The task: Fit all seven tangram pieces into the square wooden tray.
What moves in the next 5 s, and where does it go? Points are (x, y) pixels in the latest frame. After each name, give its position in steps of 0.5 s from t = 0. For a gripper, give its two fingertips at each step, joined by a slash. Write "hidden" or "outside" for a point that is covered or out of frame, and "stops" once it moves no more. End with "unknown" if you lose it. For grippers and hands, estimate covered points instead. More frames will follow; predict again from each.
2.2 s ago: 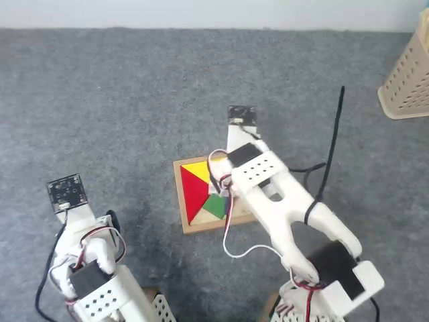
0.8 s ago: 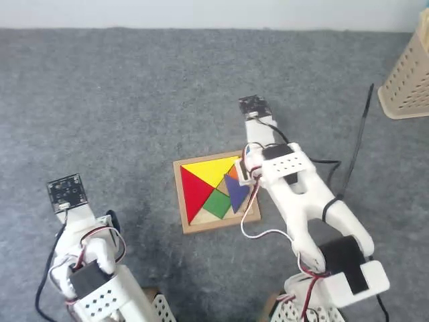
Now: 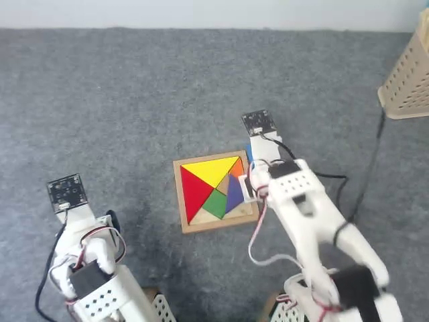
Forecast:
purple triangle: (235, 195) (235, 196) (238, 200) (241, 205) stops
small blue triangle: (254, 155) hidden hidden hidden hidden hidden hidden hidden (291, 159) (305, 181) (312, 195)
right gripper: (259, 184)/(267, 182) (250, 187)/(258, 185) (249, 186)/(257, 183) (250, 184)/(258, 181) (247, 177)/(254, 174) (249, 158)/(257, 155) (258, 155)/(266, 152) (267, 152)/(274, 149) (291, 157)/(299, 155) (308, 176)/(316, 174) (309, 184)/(317, 183)

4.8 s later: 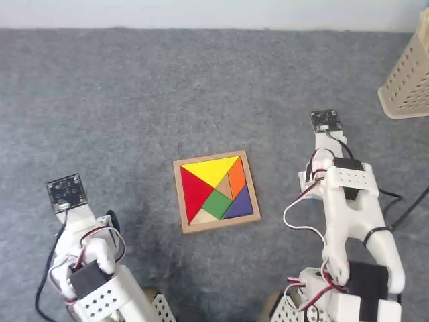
square wooden tray: (216, 191) (216, 191) (216, 191) (216, 191) (218, 191) (233, 188) (250, 183) stops
large red triangle: (195, 193) (195, 193) (195, 193) (195, 193) (198, 193) (214, 192) (230, 187) stops
large yellow triangle: (212, 170) (212, 170) (212, 170) (212, 170) (214, 170) (226, 168) (243, 163) stops
green square: (217, 204) (217, 204) (217, 204) (217, 204) (220, 204) (237, 200) (254, 196) stops
orange parallelogram: (236, 178) (236, 178) (236, 178) (236, 178) (238, 177) (252, 172) (269, 168) stops
small brown triangle: (225, 187) (225, 187) (225, 187) (225, 187) (227, 186) (242, 183) (259, 178) stops
purple triangle: (241, 205) (241, 205) (241, 205) (241, 205) (243, 204) (260, 200) (277, 195) stops
right gripper: (318, 187)/(326, 186) (296, 181)/(304, 180) (257, 182)/(264, 178) (253, 185)/(261, 181) (255, 181)/(262, 178) (270, 175)/(277, 172) (289, 172)/(298, 169) (295, 174)/(306, 170) (302, 194)/(317, 187) (308, 197)/(324, 189) (308, 196)/(322, 190)

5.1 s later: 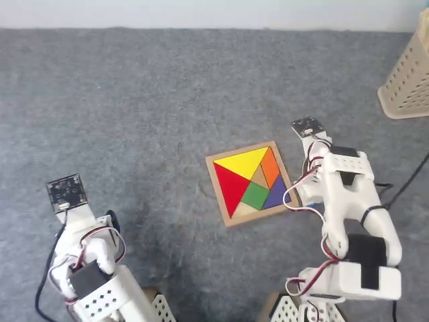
small blue triangle: (314, 195) (312, 197) hidden (225, 203) (234, 206) (237, 206) (243, 206) (241, 208) stops
right gripper: (308, 196)/(322, 190) (308, 197)/(321, 192) (273, 180)/(287, 174) (232, 208)/(235, 194) (239, 211)/(239, 197) (242, 211)/(241, 197) (245, 211)/(245, 197) (241, 211)/(246, 195) (237, 206)/(250, 193) (242, 214)/(255, 202) (249, 226)/(261, 214)

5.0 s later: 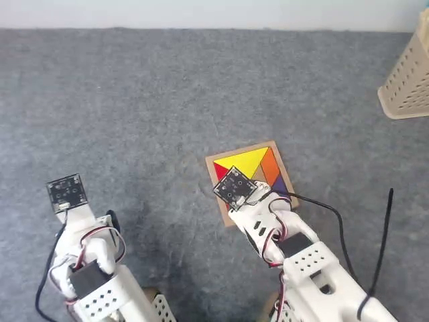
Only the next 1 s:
right gripper: (249, 226)/(261, 214) (258, 238)/(269, 227) (271, 234)/(284, 224)

